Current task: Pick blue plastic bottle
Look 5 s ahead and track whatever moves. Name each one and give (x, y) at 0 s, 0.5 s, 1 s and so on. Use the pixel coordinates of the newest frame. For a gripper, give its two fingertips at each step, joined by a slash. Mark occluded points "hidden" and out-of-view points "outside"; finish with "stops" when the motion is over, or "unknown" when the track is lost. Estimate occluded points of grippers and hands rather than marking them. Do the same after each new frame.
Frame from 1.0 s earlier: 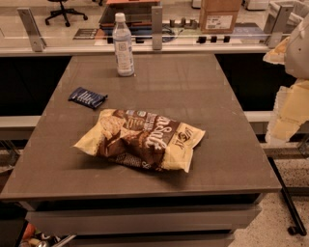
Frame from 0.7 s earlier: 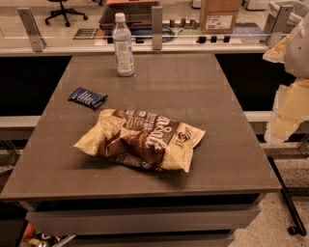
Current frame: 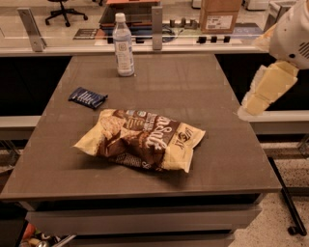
robot gripper: (242, 115)/(253, 43) (222, 100)/(248, 39) (202, 85)/(242, 34) (186, 77)/(231, 27) (185, 73)/(232, 23) (169, 63)/(211, 19) (155, 58)/(194, 18) (142, 53)/(177, 19) (133, 50)/(166, 19) (123, 49)/(154, 22) (115, 51)/(141, 28)

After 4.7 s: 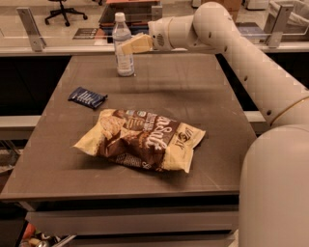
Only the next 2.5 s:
clear plastic water bottle: (124, 47) (124, 47) (121, 47) (117, 47) (115, 48) (115, 42)
robot gripper: (119, 50)/(149, 24) (113, 51)/(138, 30) (109, 48)/(123, 35) (107, 46)/(111, 39) (105, 46)/(110, 40) (105, 42)/(110, 35)

